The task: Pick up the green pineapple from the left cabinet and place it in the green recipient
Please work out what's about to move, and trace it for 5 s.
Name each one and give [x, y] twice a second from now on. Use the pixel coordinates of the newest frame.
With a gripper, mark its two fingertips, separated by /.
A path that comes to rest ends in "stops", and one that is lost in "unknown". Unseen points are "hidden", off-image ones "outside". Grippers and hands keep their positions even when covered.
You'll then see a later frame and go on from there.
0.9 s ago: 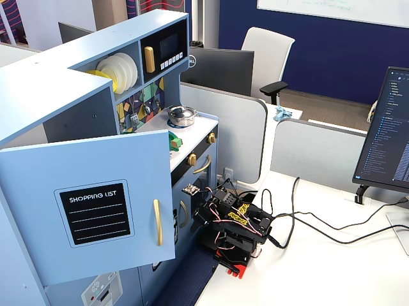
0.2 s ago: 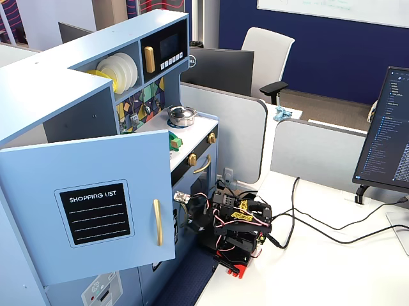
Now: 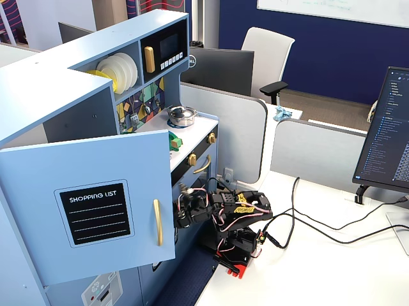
black robot gripper: [158, 226]/[158, 229] [148, 211]/[148, 215] [136, 206]/[136, 215] [122, 205]/[124, 220] [113, 205]/[116, 222] [109, 206]/[112, 222] [107, 208]/[109, 220] [110, 206]/[111, 215] [123, 193]/[123, 201] [137, 180]/[136, 188] [145, 166]/[143, 173]

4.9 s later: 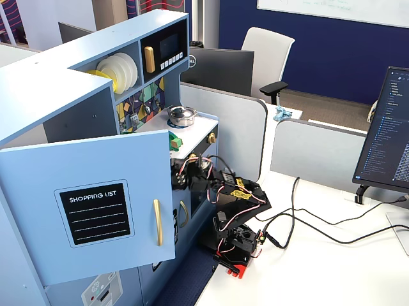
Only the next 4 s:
black robot gripper: [147, 170]/[145, 178] [139, 154]/[137, 161] [131, 137]/[128, 144] [126, 124]/[121, 131] [139, 133]/[133, 143] [165, 179]/[160, 184] [183, 217]/[180, 219] [190, 231]/[188, 232] [190, 231]/[187, 232]

